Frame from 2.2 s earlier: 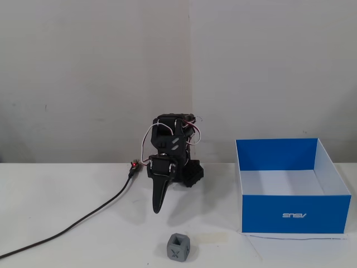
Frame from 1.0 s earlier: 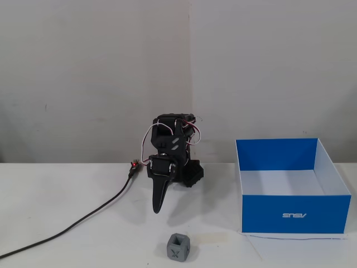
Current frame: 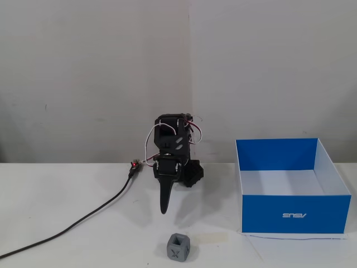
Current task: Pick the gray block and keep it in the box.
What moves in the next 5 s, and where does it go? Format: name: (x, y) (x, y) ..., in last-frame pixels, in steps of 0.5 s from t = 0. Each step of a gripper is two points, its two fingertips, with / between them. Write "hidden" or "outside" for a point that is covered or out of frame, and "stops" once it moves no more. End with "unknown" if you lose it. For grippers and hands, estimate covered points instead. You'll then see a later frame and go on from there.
gripper: (166, 214)/(166, 214) (169, 215)/(168, 214) (174, 209)/(172, 207) (177, 209)/(170, 211) (180, 215)/(169, 226) (189, 224)/(175, 239) (185, 234)/(168, 253) (188, 238)/(173, 260) (188, 241)/(176, 260) (186, 247)/(175, 264) (185, 243)/(177, 253)

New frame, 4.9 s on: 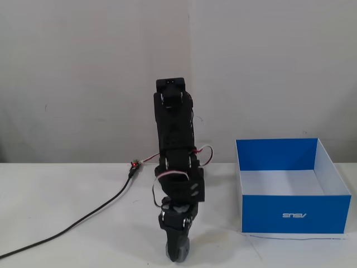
gray block: (177, 248) (182, 210) (229, 174) (263, 183) (297, 193) (318, 199) stops
gripper: (185, 248)/(178, 258) (190, 214)/(184, 221) (231, 179)/(237, 184) (265, 154)/(278, 155) (270, 150)/(295, 149) (263, 155)/(270, 155) (216, 172)/(216, 172) (171, 202)/(171, 202) (160, 204)/(160, 204) (160, 206)/(160, 206) (159, 211)/(159, 211)

